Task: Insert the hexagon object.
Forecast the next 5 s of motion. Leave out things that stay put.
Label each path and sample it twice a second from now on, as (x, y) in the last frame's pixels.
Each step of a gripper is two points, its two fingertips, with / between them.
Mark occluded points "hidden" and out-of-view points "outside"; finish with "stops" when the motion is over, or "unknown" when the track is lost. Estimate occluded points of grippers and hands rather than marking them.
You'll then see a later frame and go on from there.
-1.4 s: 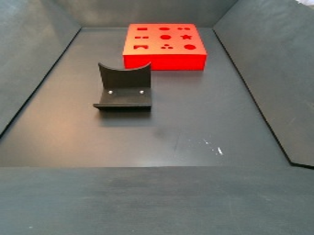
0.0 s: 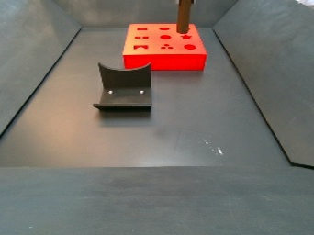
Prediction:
brown hexagon peg: (184, 12) (186, 17) (190, 19) (198, 21) (196, 22) (194, 24) (192, 27) stops
robot gripper: (178, 3)/(193, 2) (180, 10)/(195, 9) (183, 13)/(197, 12) (191, 15)/(205, 13) (190, 17)/(202, 15) (188, 19)/(200, 17) (185, 22)/(198, 20) stops

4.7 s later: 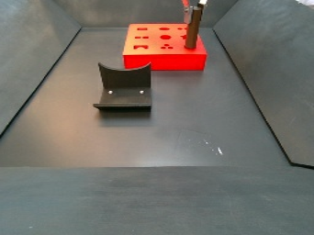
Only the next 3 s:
brown hexagon peg: (194, 27) (192, 27) (189, 27) (192, 28) (194, 30) (190, 37) (187, 42)
robot gripper: (187, 23)/(200, 21) (185, 23)/(197, 21) (183, 23)/(195, 21) (185, 23)/(198, 21) (188, 26)/(201, 23) (184, 32)/(197, 30) (181, 38)/(194, 35)

